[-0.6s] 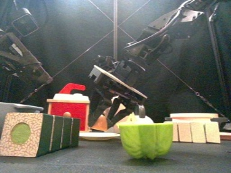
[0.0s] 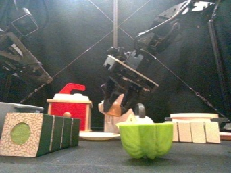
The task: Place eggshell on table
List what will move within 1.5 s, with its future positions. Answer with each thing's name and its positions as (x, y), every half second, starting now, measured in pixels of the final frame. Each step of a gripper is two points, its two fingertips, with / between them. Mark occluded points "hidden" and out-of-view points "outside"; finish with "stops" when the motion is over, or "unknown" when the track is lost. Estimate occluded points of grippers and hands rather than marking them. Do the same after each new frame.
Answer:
brown eggshell: (115, 110) (121, 116) (121, 121) (119, 126)
right gripper: (106, 112)/(122, 113) (112, 118)/(129, 119) (114, 120)/(133, 121) (112, 120)/(136, 122)

